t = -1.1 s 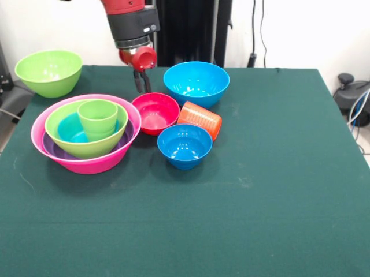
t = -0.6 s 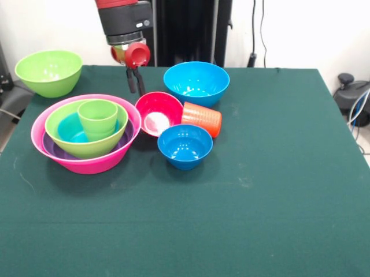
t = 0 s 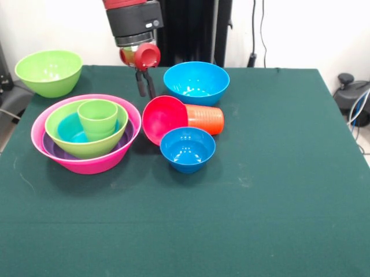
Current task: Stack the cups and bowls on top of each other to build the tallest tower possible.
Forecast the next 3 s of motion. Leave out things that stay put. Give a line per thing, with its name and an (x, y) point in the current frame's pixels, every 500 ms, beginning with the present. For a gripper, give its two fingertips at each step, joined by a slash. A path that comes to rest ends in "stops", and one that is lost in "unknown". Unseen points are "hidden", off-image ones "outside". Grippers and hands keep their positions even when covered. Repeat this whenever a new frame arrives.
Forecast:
gripper: (153, 100)/(145, 96) (160, 94)/(151, 90) (156, 80)/(148, 76) (155, 77)/(148, 72) (166, 81)/(159, 77) (180, 89)/(172, 85) (185, 94)/(177, 91)

